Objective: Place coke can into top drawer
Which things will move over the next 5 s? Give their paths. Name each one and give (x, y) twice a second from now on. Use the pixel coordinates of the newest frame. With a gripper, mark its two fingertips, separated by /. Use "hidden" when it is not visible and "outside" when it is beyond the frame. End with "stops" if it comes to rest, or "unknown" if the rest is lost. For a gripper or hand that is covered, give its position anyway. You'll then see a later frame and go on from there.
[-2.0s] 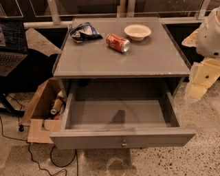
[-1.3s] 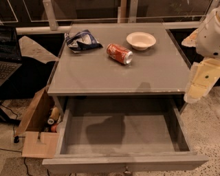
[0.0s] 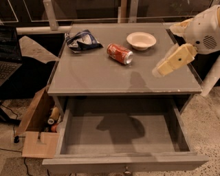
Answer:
robot gripper with yellow fingers: (156, 74)/(171, 29) (144, 71)/(159, 29) (141, 70)/(155, 30) (137, 70)/(155, 32) (133, 66)/(151, 34) (128, 64)/(146, 35) (124, 66)/(141, 38) (119, 67)/(135, 41) (115, 68)/(131, 42) (111, 68)/(127, 43) (110, 70)/(125, 46)

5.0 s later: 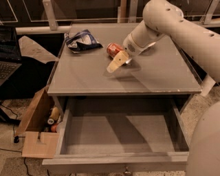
red coke can: (119, 54) (116, 54) (113, 55) (113, 55) (112, 55) (117, 54) (125, 55) (134, 64) (139, 73) (142, 80) (143, 82)
robot gripper with yellow fingers: (110, 70)/(125, 46) (111, 69)/(124, 49) (113, 66)/(122, 52) (113, 66)/(121, 52) (113, 66)/(121, 52) (119, 66)/(128, 51) (129, 70)/(138, 52) (137, 80)/(147, 61) (140, 91)/(151, 71) (142, 99)/(154, 79) (142, 101)/(155, 82)

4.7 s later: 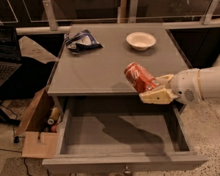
red coke can: (142, 80) (143, 83) (145, 93) (147, 104) (147, 115) (143, 120) (140, 124) (137, 128) (133, 129) (130, 130) (129, 131)
robot gripper with yellow fingers: (142, 99)/(155, 79) (142, 103)/(155, 83) (144, 112)/(157, 93) (146, 124)/(159, 105) (146, 133)/(158, 115) (143, 137)/(155, 120) (139, 140)/(152, 124) (136, 142)/(148, 127) (133, 142)/(144, 128) (130, 143)/(141, 129) (128, 144)/(140, 129)

